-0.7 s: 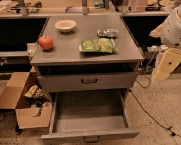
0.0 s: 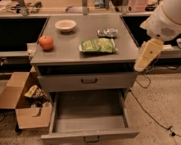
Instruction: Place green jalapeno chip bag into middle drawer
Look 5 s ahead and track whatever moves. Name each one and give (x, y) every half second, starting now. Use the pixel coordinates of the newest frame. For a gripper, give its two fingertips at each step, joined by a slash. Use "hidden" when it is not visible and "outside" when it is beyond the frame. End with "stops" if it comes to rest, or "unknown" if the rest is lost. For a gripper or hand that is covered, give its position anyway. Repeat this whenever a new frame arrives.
green jalapeno chip bag: (98, 46) (98, 46) (98, 46) (98, 46) (98, 46) (98, 46) (97, 46) (94, 47) (96, 44) (99, 45) (100, 59)
robot gripper: (137, 70)/(140, 52) (123, 63)/(127, 46) (109, 56)/(114, 40) (106, 55)/(111, 40) (103, 55)/(107, 42) (101, 55)/(103, 44) (101, 55)/(103, 45) (101, 52)/(102, 46) (106, 45)/(106, 41) (111, 45)/(111, 39) (112, 57)/(111, 51)

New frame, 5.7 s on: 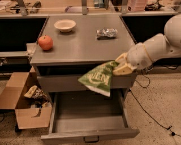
green jalapeno chip bag: (100, 78) (98, 86) (97, 89) (95, 102) (93, 112) (91, 111) (89, 111) (89, 113) (89, 113) stops
robot gripper: (114, 73)/(112, 67) (111, 81)/(109, 75) (109, 84)/(108, 79) (106, 99)/(105, 94) (102, 109)/(102, 105) (100, 110)/(99, 106) (98, 110)/(98, 106) (97, 112)/(97, 108) (97, 112)/(97, 109) (96, 113)/(96, 110) (95, 114)/(97, 109)

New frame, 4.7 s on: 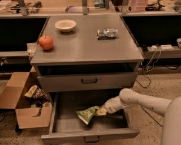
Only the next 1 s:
green jalapeno chip bag: (89, 114) (88, 116) (89, 120)
robot gripper: (96, 113)/(96, 110) (96, 114)/(98, 107) (96, 116)/(102, 101)

